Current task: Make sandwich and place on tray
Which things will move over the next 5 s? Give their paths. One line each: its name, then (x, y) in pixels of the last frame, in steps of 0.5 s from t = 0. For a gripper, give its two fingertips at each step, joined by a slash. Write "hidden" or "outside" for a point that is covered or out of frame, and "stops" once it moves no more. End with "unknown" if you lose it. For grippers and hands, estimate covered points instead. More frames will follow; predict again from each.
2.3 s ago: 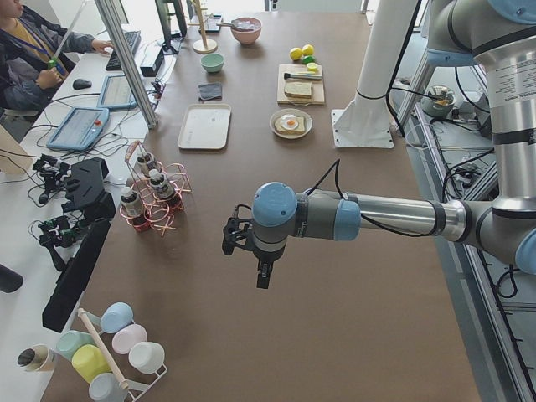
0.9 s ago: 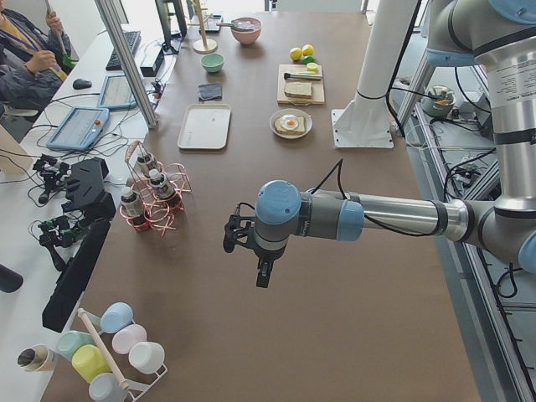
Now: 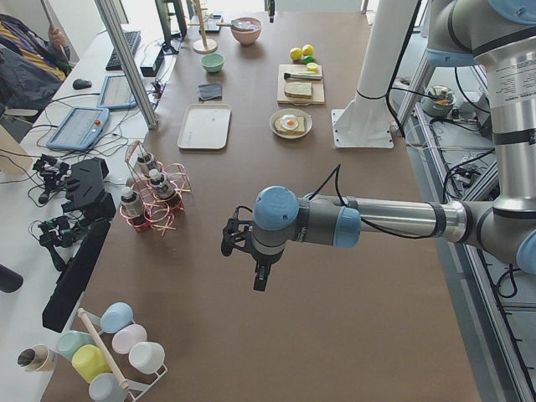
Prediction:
plain bread slice: (298, 90) (298, 90) (298, 90) (298, 90) (298, 90) (298, 90) (298, 90) (297, 90) (295, 93) (293, 99) (293, 110)
robot's right gripper: (273, 28)/(272, 22) (278, 51)/(279, 46) (289, 70)/(291, 64) (296, 82)/(297, 77) (298, 86)/(299, 81) (300, 89)/(301, 84) (300, 89)/(301, 85) (301, 89)/(301, 87) (300, 89)/(300, 88) (294, 95)/(294, 95) (293, 110)/(293, 110)

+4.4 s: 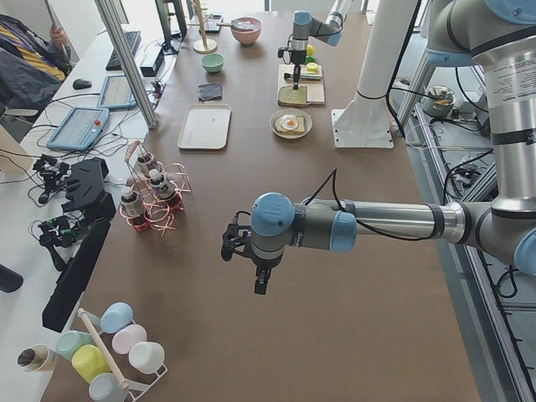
plain bread slice: (293, 95) (293, 107) (292, 118) stops
robot's left gripper: (261, 287)/(267, 257) (261, 288)/(267, 257) (261, 288)/(267, 257) (262, 288)/(268, 257) (262, 285)/(268, 255) (261, 275)/(266, 246) (261, 229)/(264, 204) (272, 179)/(273, 159) (290, 153)/(291, 137) (294, 144)/(294, 132) (294, 142)/(294, 134)
robot's right gripper: (296, 93)/(296, 93) (292, 107)/(292, 107) (295, 115)/(295, 115) (294, 116)/(294, 116) (294, 116)/(294, 116) (291, 114)/(292, 111) (277, 95)/(280, 91) (271, 77)/(273, 72) (272, 60)/(272, 54) (274, 50)/(273, 43) (276, 46)/(274, 39)

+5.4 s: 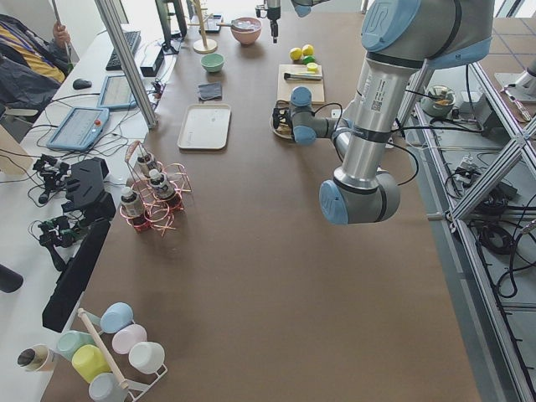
plain bread slice: (291, 121) (291, 120) (291, 120) (291, 119) (290, 116) (262, 115) (232, 114) (215, 115) (207, 117) stops
round white plate: (291, 123) (291, 123) (291, 122) (290, 121) (288, 118) (261, 117) (231, 117) (214, 118) (207, 120) (201, 122) (203, 123)
bread slice with fried egg: (290, 124) (290, 124) (290, 123) (289, 122) (288, 119) (261, 119) (231, 118) (214, 120) (207, 122) (201, 124) (203, 124)
robot's left gripper: (293, 141)/(293, 135) (291, 142)/(291, 135) (291, 141)/(291, 137) (290, 139)/(290, 138) (289, 135)/(289, 134) (269, 132)/(269, 132) (235, 130)/(235, 130) (210, 131)/(210, 131) (203, 137)/(203, 136) stops

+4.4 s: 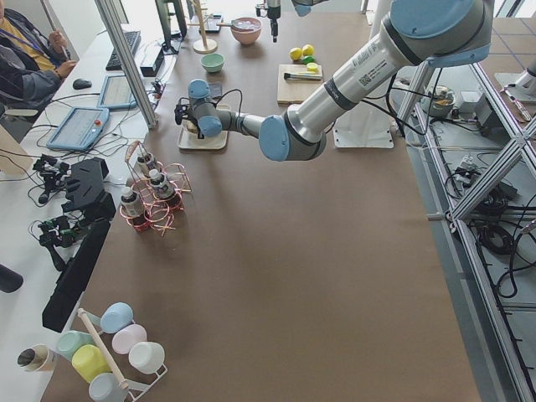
robot's left gripper: (203, 138)/(203, 138) (204, 138)/(204, 138) (203, 140)/(203, 134) (206, 149)/(206, 141) (214, 171)/(216, 161) (225, 205)/(230, 192) (227, 242)/(235, 224) (245, 273)/(254, 245) (262, 291)/(267, 261) (264, 292)/(269, 263) (266, 294)/(271, 264)
robot's right gripper: (276, 44)/(275, 38) (276, 44)/(275, 38) (276, 44)/(275, 37) (276, 44)/(274, 37) (275, 42)/(273, 35) (274, 31)/(272, 24) (278, 15)/(274, 7) (281, 12)/(277, 4) stops

